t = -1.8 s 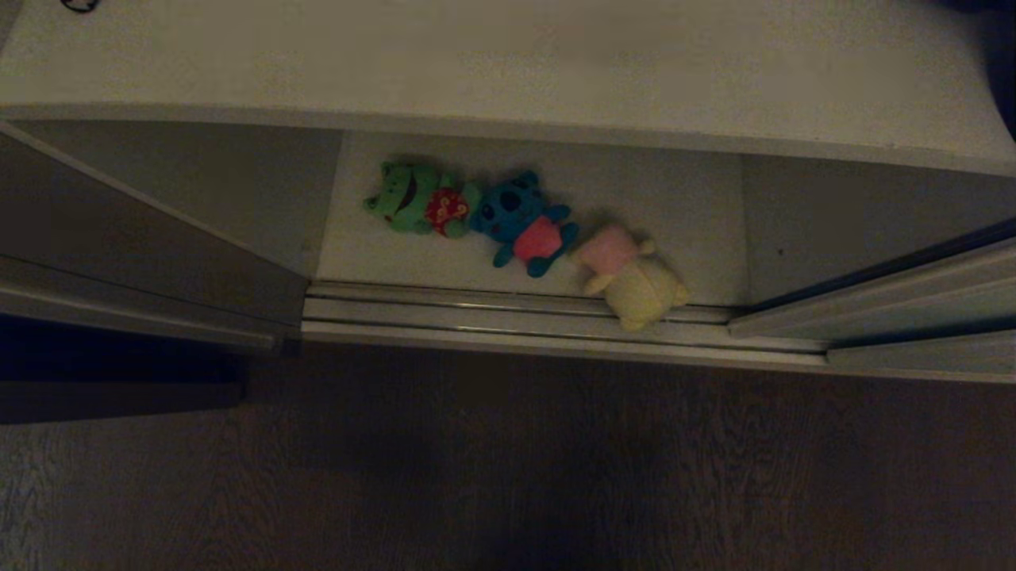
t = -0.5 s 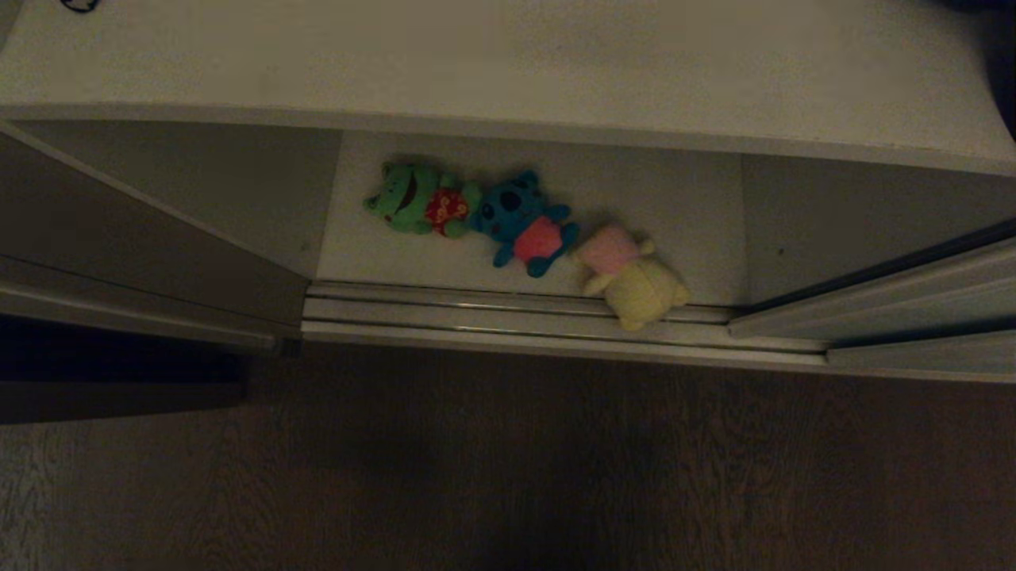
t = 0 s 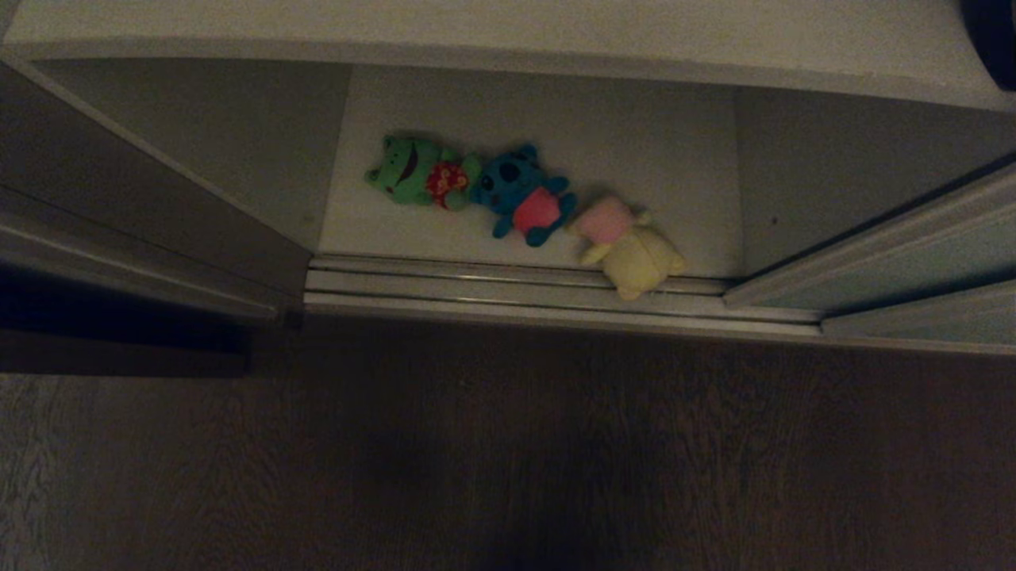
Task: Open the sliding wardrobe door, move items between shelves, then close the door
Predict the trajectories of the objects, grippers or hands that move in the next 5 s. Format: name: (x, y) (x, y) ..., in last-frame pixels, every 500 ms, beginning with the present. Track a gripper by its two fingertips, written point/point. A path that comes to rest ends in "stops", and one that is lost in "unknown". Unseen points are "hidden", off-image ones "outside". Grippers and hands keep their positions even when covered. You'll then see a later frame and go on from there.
pale green sliding wardrobe door: (943, 317) (943, 293) (943, 293) (939, 299) (936, 304) (931, 310) (927, 317) stops

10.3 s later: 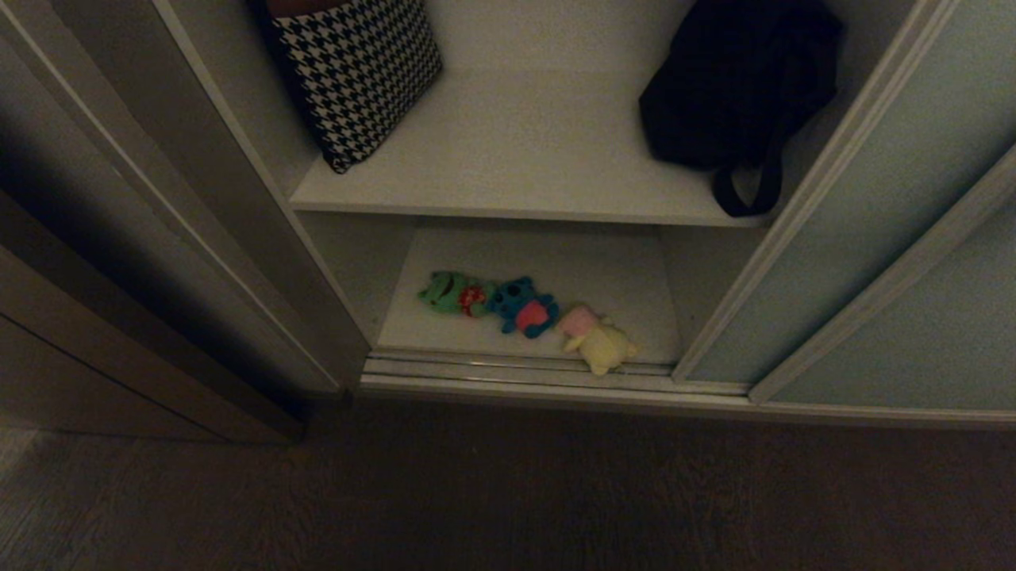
pale green sliding wardrobe door: (922, 314) (922, 314) (922, 314) (917, 301) (912, 289) (891, 260) (868, 229) (845, 219) (827, 213) (818, 210) (815, 209)
robot's right gripper: outside outside outside (982, 208)/(983, 208) (923, 216)/(924, 216) (858, 220)/(859, 221) (796, 220)/(797, 220) (823, 215)/(825, 215) (829, 214)/(831, 214) (741, 166)/(743, 166) (683, 188)/(685, 187)

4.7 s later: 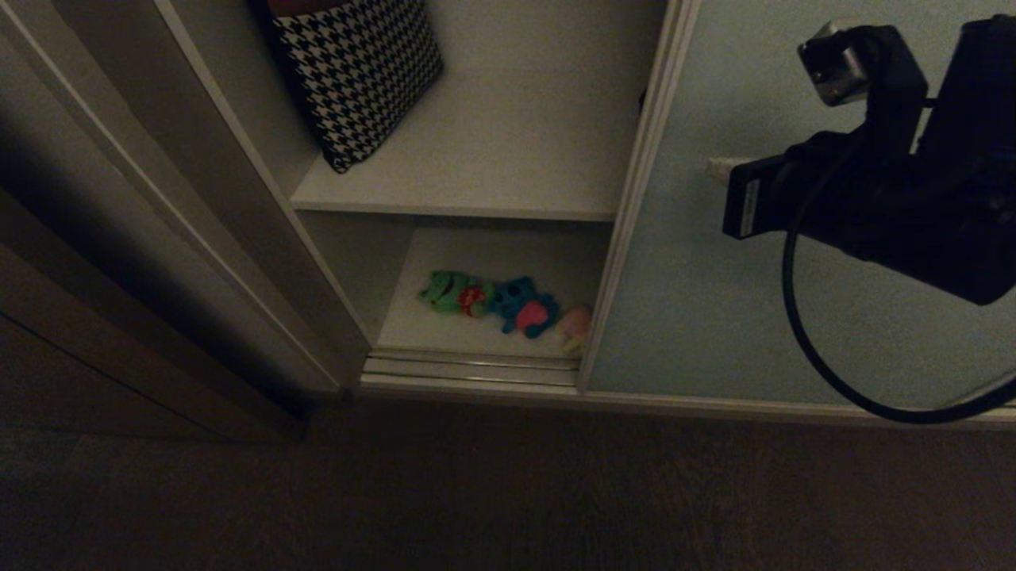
pale green sliding wardrobe door: (816, 209) (815, 209) (814, 209) (799, 205) (778, 199) (755, 194) (739, 191) (729, 189) (729, 190) (738, 192) (741, 192)
robot's right gripper: (715, 168)/(717, 168) (673, 188)/(675, 188) (652, 199)/(653, 199) (637, 192)/(638, 192) (587, 198)/(588, 198) (524, 214)/(526, 214) (512, 206)/(513, 206) (674, 134)/(676, 133) outside outside outside

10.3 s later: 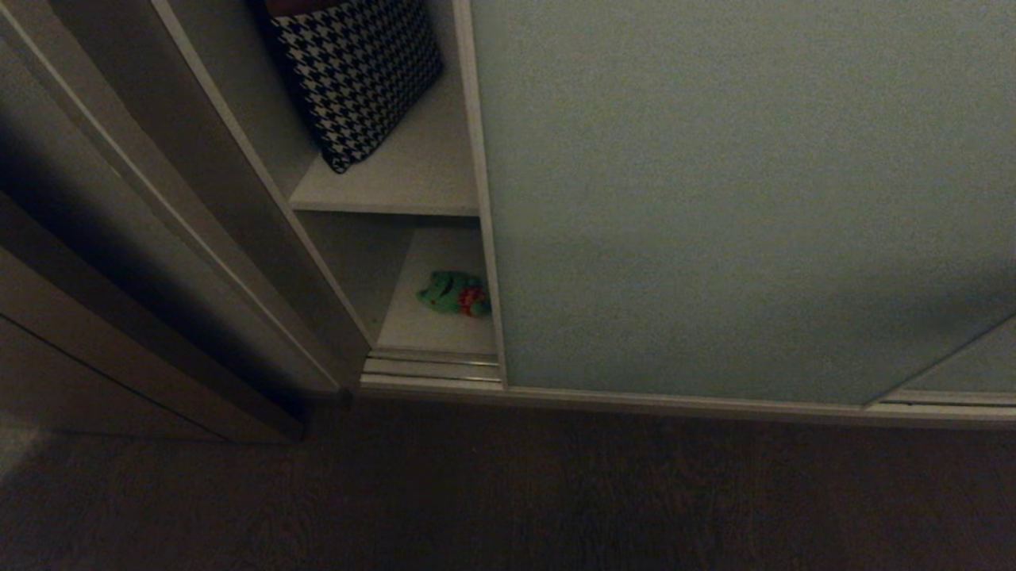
robot's right gripper: outside outside outside (998, 240)/(998, 241) (945, 239)/(945, 240) (956, 219)/(956, 220) outside outside outside outside outside

